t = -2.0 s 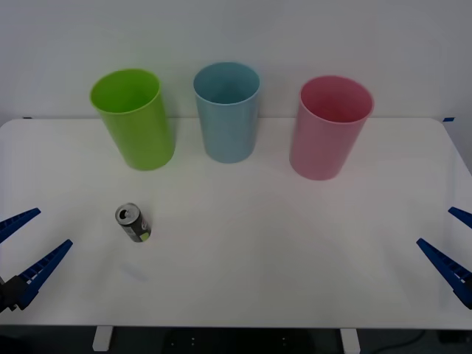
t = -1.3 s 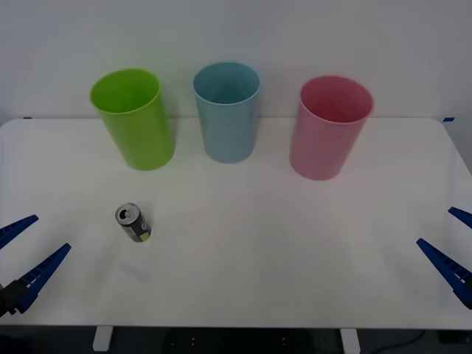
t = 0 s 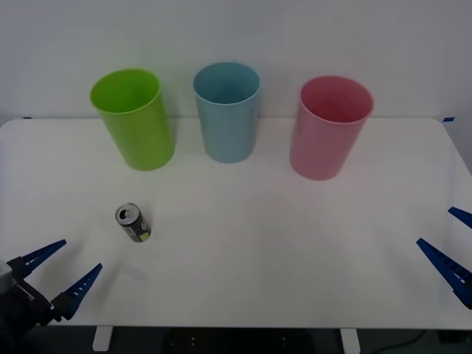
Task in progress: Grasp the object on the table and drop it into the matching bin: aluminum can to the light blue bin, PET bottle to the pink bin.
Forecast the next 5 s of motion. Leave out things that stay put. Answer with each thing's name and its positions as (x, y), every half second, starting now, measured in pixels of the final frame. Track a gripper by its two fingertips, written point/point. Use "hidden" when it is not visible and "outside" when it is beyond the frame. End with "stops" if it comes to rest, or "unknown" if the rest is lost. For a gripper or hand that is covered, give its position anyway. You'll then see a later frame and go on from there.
black aluminum can: (133, 223) (133, 223) (133, 223) (133, 223) (133, 223) (133, 223) (133, 223) (133, 220) (128, 213) (125, 195) (132, 161)
left gripper: (65, 241)/(101, 265) (84, 233)/(120, 253) (98, 225)/(134, 244) (110, 216)/(145, 236) (122, 208)/(156, 228) (125, 206)/(161, 226) (130, 211)/(154, 220) (130, 210)/(149, 218) (126, 203)/(144, 209) (121, 186)/(142, 191) (127, 153)/(150, 155)

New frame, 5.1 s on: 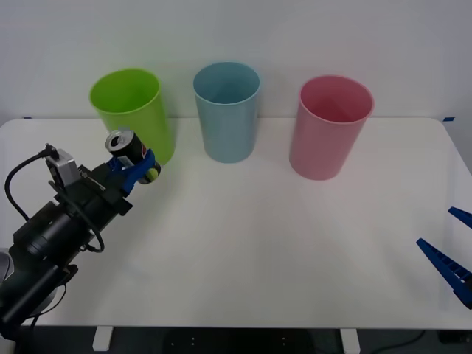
black aluminum can: (133, 156) (144, 123) (155, 89) (168, 57) (194, 42) (210, 36) (215, 36) hidden hidden hidden hidden
left gripper: (128, 148)/(151, 150) (139, 115)/(162, 117) (150, 82)/(172, 84) (162, 50)/(184, 51) (189, 37)/(211, 37) (205, 31)/(226, 32) (208, 30)/(236, 33) (203, 28)/(245, 35) (190, 36)/(231, 41) (167, 50)/(207, 56) (135, 68)/(174, 79)

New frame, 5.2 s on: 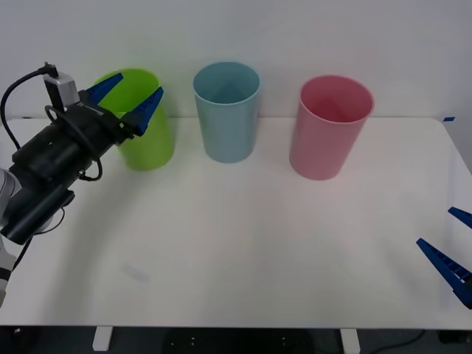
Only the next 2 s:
left gripper: (122, 75)/(162, 88) (75, 104)/(113, 125) (44, 140)/(81, 168) (33, 173)/(69, 203) (27, 194)/(62, 221)

